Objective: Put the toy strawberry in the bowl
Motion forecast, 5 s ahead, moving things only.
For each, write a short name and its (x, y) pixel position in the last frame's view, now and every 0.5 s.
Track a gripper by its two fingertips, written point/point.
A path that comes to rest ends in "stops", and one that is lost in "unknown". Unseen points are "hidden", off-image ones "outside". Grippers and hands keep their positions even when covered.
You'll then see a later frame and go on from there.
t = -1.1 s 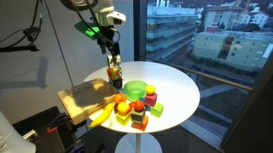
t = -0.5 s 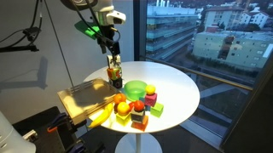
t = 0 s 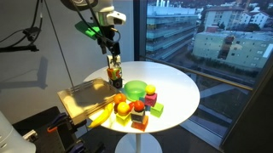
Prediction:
black robot gripper: (104, 54)/(115, 60) (112, 56)/(123, 61) (123, 62)/(134, 67) (127, 71)/(138, 77) (131, 80)/(141, 87) (132, 86)/(143, 94) (133, 90)/(146, 96) (133, 93)/(146, 100) (132, 98)/(144, 105) (133, 99)/(143, 105) (135, 101)/(142, 105)

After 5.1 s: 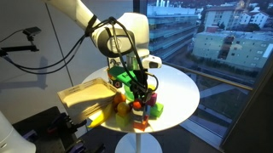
red toy strawberry: (138, 104) (136, 96) (134, 87) (134, 82) (134, 80) (134, 83) (134, 87) (137, 89) stops
black robot gripper: (135, 101)/(142, 105) (134, 93)/(140, 97) (132, 85)/(138, 88) (132, 81)/(138, 84) (132, 78)/(138, 81) (132, 81)/(138, 84) (130, 84)/(137, 87) (128, 82)/(137, 86) (125, 78)/(135, 83) (120, 74)/(131, 78) (112, 67)/(123, 72)

